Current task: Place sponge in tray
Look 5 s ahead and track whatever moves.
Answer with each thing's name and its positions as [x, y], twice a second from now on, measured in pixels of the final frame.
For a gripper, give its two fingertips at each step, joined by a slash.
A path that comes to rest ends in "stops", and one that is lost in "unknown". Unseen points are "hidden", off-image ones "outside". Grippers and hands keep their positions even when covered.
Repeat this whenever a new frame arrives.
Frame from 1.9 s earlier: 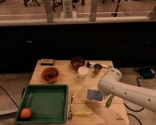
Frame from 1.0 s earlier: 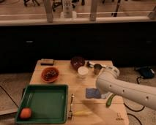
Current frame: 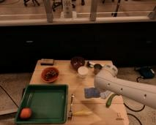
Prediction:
blue sponge: [92, 93] [92, 93] [91, 93] [90, 93] [89, 93] [88, 93] [87, 94] [86, 94] [85, 94] [84, 94] [82, 94]
robot's right gripper: [99, 90]/[98, 89] [98, 90]/[97, 89] [97, 89]/[96, 89] [96, 89]/[95, 88] [95, 89]/[93, 88] [93, 89]/[92, 88] [92, 88]/[91, 88] [91, 88]/[90, 88] [90, 88]/[88, 88] [88, 88]/[87, 88] [86, 88]/[85, 88]

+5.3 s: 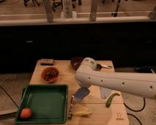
blue sponge: [81, 94] [79, 93] [76, 92] [74, 92] [71, 91] [68, 90] [65, 90] [62, 90] [60, 90] [58, 91] [56, 92]
robot's right gripper: [85, 88]/[83, 88] [82, 87]/[81, 87] [79, 86]/[78, 86] [76, 85]/[75, 85] [73, 84]/[72, 84] [70, 83]/[68, 83] [67, 82]/[65, 83] [64, 83]/[63, 83] [61, 83]/[60, 83] [58, 84]/[57, 84] [56, 85]/[54, 86]

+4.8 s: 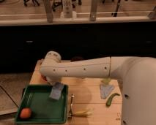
blue sponge: [57, 91] [55, 92] [53, 94] [52, 96] [52, 98] [51, 99] [51, 100] [52, 101] [53, 103] stops
robot's right gripper: [57, 84]/[55, 85] [54, 86]/[53, 87] [52, 88]/[50, 89] [52, 90]/[49, 92] [50, 92]/[49, 93] [50, 93]/[47, 95] [52, 92]/[45, 99] [52, 93]/[44, 101] [52, 93]/[44, 101] [53, 92]/[43, 103] [55, 91]/[41, 105]

